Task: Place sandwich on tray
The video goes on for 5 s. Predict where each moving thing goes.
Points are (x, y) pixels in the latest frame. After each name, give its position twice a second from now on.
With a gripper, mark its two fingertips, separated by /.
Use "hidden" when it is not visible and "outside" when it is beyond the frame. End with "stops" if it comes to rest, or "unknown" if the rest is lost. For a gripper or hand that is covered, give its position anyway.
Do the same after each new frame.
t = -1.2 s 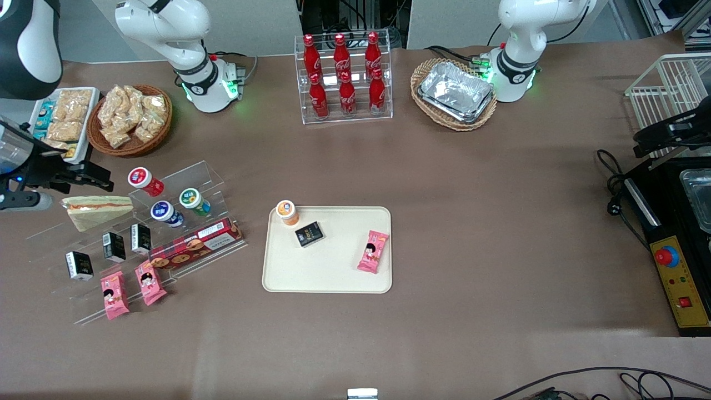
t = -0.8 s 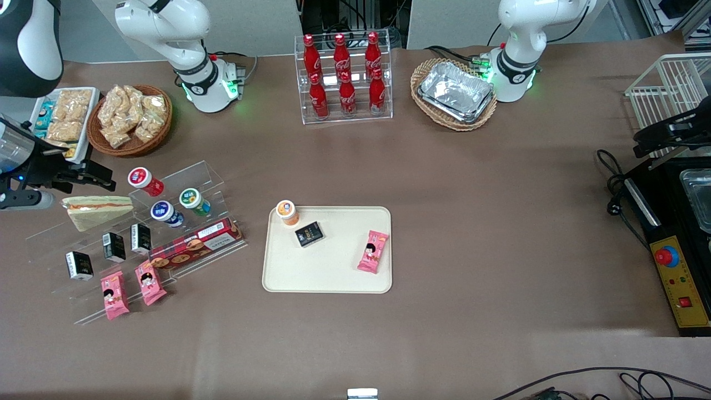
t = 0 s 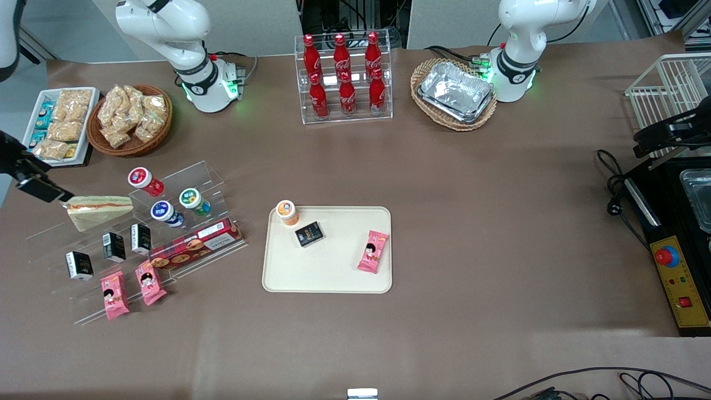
wrapped triangular sandwich: (97, 210) (97, 210) (97, 210) (97, 210) (97, 210) (98, 213) (84, 210) (101, 210) (167, 214) (234, 219) (288, 232)
black robot gripper: (72, 198)/(51, 169) (56, 201)/(45, 166) (68, 212)/(63, 176) (82, 219)/(79, 185) (97, 223)/(95, 191) (100, 219)/(96, 200) (85, 213)/(80, 198) (100, 212)/(96, 199) (165, 220)/(162, 207) (230, 228)/(229, 214) (282, 243)/(283, 229)

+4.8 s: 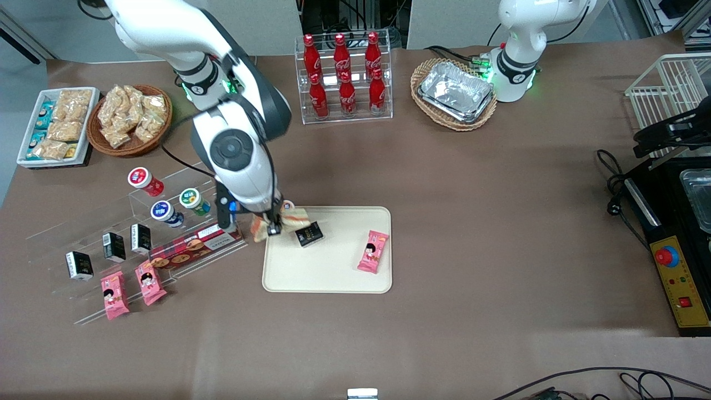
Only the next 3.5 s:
wrapped triangular sandwich: (280, 222) (304, 253) (313, 267) (317, 271) stops
black robot gripper: (274, 233)/(276, 219) (297, 264)/(298, 249) (303, 277)/(306, 262) (306, 283)/(308, 268) (307, 287)/(310, 271) (304, 291)/(309, 271) (253, 278)/(252, 254) (167, 259)/(154, 229)

